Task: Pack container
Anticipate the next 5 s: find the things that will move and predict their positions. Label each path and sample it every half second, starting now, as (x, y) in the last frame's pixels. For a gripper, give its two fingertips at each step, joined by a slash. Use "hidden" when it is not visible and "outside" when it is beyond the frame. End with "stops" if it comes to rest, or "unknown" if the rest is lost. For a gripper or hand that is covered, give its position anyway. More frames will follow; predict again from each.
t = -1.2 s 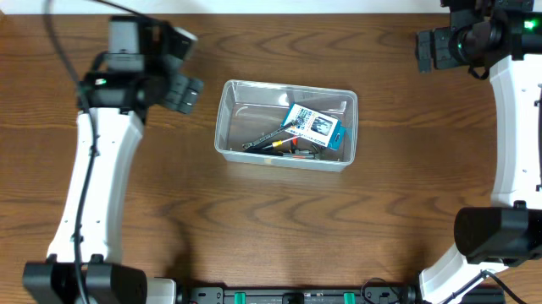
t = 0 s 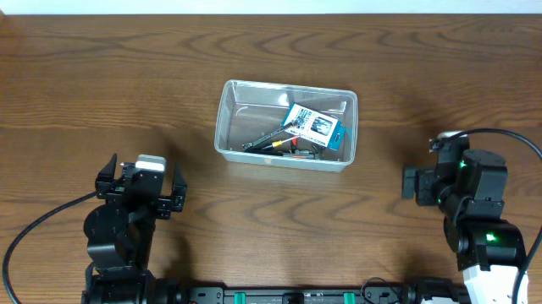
robot's left gripper: (124, 151)/(175, 160) (125, 151)/(176, 161) (125, 151)/(176, 161) (125, 151)/(176, 161) (125, 151)/(176, 161) (125, 151)/(176, 161) (125, 151)/(176, 161) (125, 151)/(176, 161) (145, 168)/(194, 177) (139, 165)/(185, 163) (147, 170)/(192, 169)
robot's right gripper: (405, 167)/(452, 164) (403, 174)/(451, 171) (409, 175)/(458, 172) (425, 185)/(483, 182) (402, 160)/(458, 154) (395, 168)/(442, 168) stops

